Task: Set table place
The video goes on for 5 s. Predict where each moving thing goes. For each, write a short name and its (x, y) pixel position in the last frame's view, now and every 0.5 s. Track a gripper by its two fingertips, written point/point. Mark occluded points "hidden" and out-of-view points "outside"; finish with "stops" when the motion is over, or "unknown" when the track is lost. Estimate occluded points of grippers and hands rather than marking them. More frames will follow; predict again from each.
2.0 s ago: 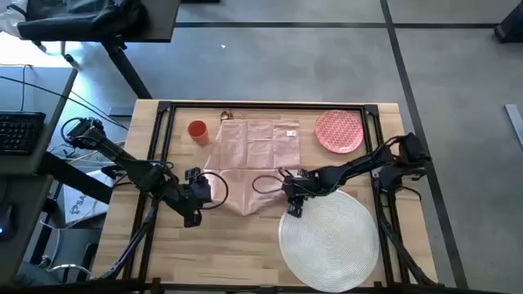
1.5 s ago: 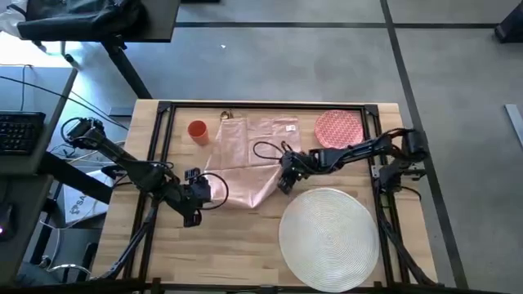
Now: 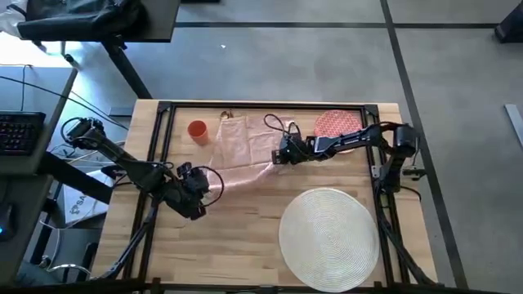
pink cloth napkin: (250, 153) (250, 151) (252, 153) (254, 160) (271, 183) (281, 197) (280, 198) (278, 195) (276, 193) (281, 212) (285, 217)
left gripper: (205, 196)/(203, 192) (205, 195)/(203, 191) (205, 196)/(203, 191) (204, 198)/(202, 193) (203, 217)/(202, 209) (210, 238)/(209, 228) (219, 246)/(219, 238) (219, 240)/(218, 236) (205, 227)/(203, 222) (193, 232)/(193, 225) (204, 247)/(205, 238)
right gripper: (274, 163)/(275, 158) (277, 166)/(277, 162) (282, 177)/(284, 173) (295, 199)/(296, 195) (312, 232)/(314, 228) (318, 244)/(320, 240) (317, 242)/(318, 238) (316, 237)/(318, 233) (317, 235)/(319, 231) (324, 265)/(325, 261) (321, 264)/(322, 260)

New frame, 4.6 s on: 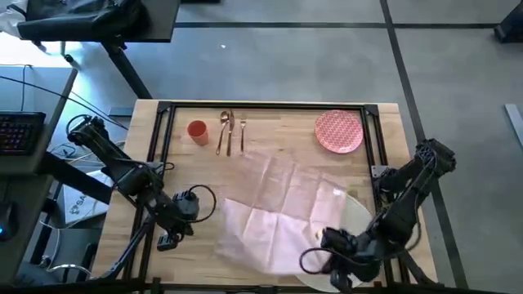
pink cloth napkin: (282, 216) (285, 217) (289, 219) (288, 219) (282, 221) (277, 227) (277, 220) (276, 214) stops
round white woven placemat: (329, 241) (329, 241) (329, 241) (329, 241) (328, 242) (320, 244) stops
left gripper: (191, 234)/(191, 225) (207, 250)/(208, 241) (223, 267)/(225, 257) (221, 268)/(222, 262) (209, 257)/(209, 253) (206, 234)/(205, 231) (214, 209)/(213, 205) (222, 183)/(221, 180) (226, 180)/(225, 177) (232, 182)/(231, 177) (239, 183)/(238, 177)
right gripper: (325, 271)/(326, 267) (320, 263)/(321, 258) (315, 254)/(316, 250) (314, 253)/(315, 249) (313, 258)/(315, 254) (315, 260)/(316, 256) (318, 235)/(319, 231) (321, 209)/(321, 205) (320, 205)/(321, 201) stops

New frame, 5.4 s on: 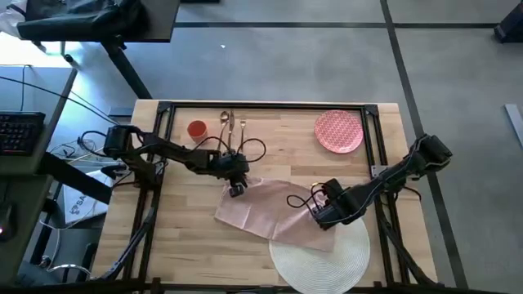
left gripper: (245, 185)/(244, 176) (246, 184)/(245, 175) (247, 183)/(246, 176) (245, 186)/(244, 178) (243, 189)/(243, 180) (241, 190)/(241, 182) (238, 190)/(238, 184) (233, 185)/(233, 180) (226, 177)/(226, 173) (223, 177)/(222, 172) (222, 179)/(221, 172)

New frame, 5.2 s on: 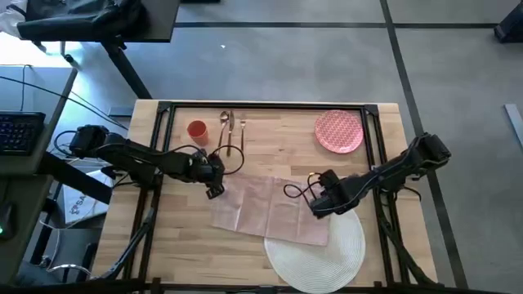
pink cloth napkin: (271, 208) (271, 208) (271, 208) (271, 208) (271, 207) (269, 203) (274, 203) (276, 204) (277, 205) (277, 204) (278, 199)
round white woven placemat: (315, 242) (315, 242) (315, 242) (315, 242) (314, 242) (310, 241) (310, 241) (310, 241) (310, 241) (309, 240) (305, 236)
left gripper: (222, 180)/(221, 171) (214, 202)/(214, 191) (221, 213)/(217, 204) (222, 211)/(219, 205) (222, 209)/(220, 204) (217, 204)/(215, 200) (229, 208)/(227, 204) (233, 216)/(231, 212) (234, 219)/(231, 215) (232, 216)/(230, 212) (230, 203)/(229, 197)
right gripper: (315, 199)/(317, 190) (312, 222)/(315, 212) (306, 224)/(310, 214) (300, 220)/(304, 210) (289, 207)/(293, 198) (261, 159)/(265, 151) (234, 151)/(242, 151) (231, 164)/(239, 164) (230, 174)/(238, 174) (235, 175)/(239, 174) (244, 166)/(249, 166)

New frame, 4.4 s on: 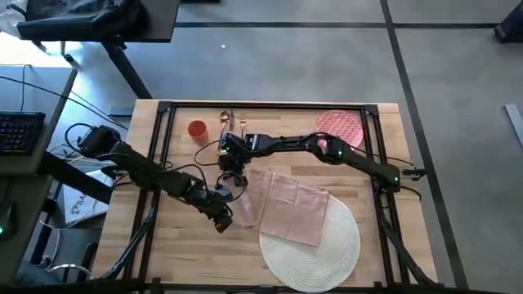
pink cloth napkin: (277, 205) (278, 200) (279, 195) (280, 195) (281, 196) (282, 195) (282, 186) (279, 168) (280, 162) (285, 169) (289, 176)
round white woven placemat: (310, 241) (306, 236) (302, 232) (302, 231) (302, 231) (302, 231) (301, 230) (298, 227) stops
left gripper: (233, 219)/(230, 215) (231, 205)/(229, 200) (228, 192)/(227, 186) (235, 185)/(234, 179) (243, 180)/(242, 175) (250, 174)/(248, 170) (246, 160)/(244, 156) (234, 136)/(234, 131) (240, 131)/(241, 125) (255, 155)/(256, 150) (267, 184)/(268, 180)
right gripper: (233, 176)/(237, 176) (243, 168)/(247, 167) (252, 159)/(257, 159) (260, 162)/(264, 161) (268, 167)/(271, 165) (273, 167)/(276, 164) (271, 144)/(274, 140) (271, 117)/(273, 113) (284, 112)/(285, 108) (297, 137)/(298, 133) (308, 164)/(310, 160)

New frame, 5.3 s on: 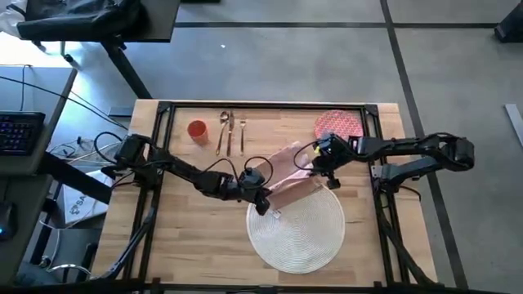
pink cloth napkin: (288, 176) (288, 177) (288, 177) (288, 177) (287, 179) (286, 178) (285, 176) (286, 169) stops
left gripper: (270, 194)/(271, 191) (270, 198)/(271, 195) (272, 202)/(273, 198) (272, 203)/(274, 198) (273, 208)/(274, 204) (273, 207)/(274, 203) (269, 194)/(271, 190) (258, 149)/(258, 143) (255, 143)/(255, 138) (257, 154)/(257, 149) (262, 176)/(263, 170)
right gripper: (311, 174)/(312, 170) (313, 178)/(314, 174) (316, 181)/(317, 177) (318, 183)/(319, 179) (318, 190)/(319, 186) (314, 185)/(315, 180) (307, 170)/(309, 165) (293, 135)/(293, 130) (288, 125)/(290, 120) (292, 133)/(293, 128) (299, 151)/(301, 146)

